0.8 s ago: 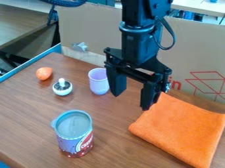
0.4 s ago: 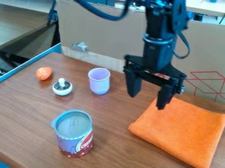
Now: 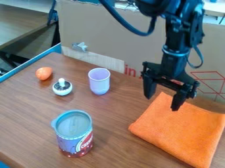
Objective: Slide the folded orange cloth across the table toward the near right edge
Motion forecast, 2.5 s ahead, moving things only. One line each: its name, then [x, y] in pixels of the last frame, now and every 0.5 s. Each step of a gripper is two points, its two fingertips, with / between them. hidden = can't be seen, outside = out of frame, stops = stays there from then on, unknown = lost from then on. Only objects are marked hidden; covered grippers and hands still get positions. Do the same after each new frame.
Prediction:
folded orange cloth: [182, 128] [182, 131] [183, 142] [180, 163] [158, 166] [155, 165]
black robot gripper: [148, 99]/[174, 110] [143, 120]/[169, 133] [140, 133]/[166, 146] outside outside [122, 144]/[157, 159]

